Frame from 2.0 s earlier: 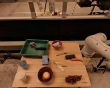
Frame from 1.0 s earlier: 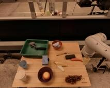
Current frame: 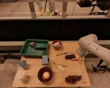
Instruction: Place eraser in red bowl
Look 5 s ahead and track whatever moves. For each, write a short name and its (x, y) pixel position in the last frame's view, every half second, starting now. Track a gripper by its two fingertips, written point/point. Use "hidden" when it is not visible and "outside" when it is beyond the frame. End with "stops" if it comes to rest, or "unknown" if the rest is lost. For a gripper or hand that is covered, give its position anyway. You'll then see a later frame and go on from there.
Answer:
robot's right gripper: (80, 62)/(76, 51) (79, 62)/(75, 51) (78, 61)/(74, 51) (77, 61)/(73, 51) (76, 61)/(73, 51) (75, 61)/(72, 51) (74, 60)/(72, 51) (73, 60)/(71, 51) (72, 60)/(71, 50) (72, 58)/(71, 52) (72, 56)/(71, 51)

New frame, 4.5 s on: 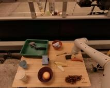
robot's right gripper: (72, 58)/(71, 52) (72, 56)/(71, 51) (71, 54)/(71, 53) (71, 57)/(70, 51) (71, 57)/(70, 51) (71, 58)/(70, 50) (71, 59)/(70, 50) (71, 57)/(70, 50) (71, 57)/(70, 51) (70, 54)/(70, 52) (70, 57)/(69, 50)

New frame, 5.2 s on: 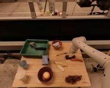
black eraser: (70, 57) (70, 57) (70, 57) (70, 57) (70, 57) (70, 57) (70, 57) (70, 57) (71, 57) (71, 56) (72, 54)
robot's right gripper: (70, 58)/(69, 49) (69, 58)/(68, 49) (70, 59)/(69, 50) (70, 59)/(69, 50) (70, 59)/(69, 50) (69, 60)/(68, 51) (69, 59)/(69, 51) (69, 59)/(70, 51) (69, 58)/(70, 52) (70, 56)/(70, 53) (70, 53)/(70, 52)

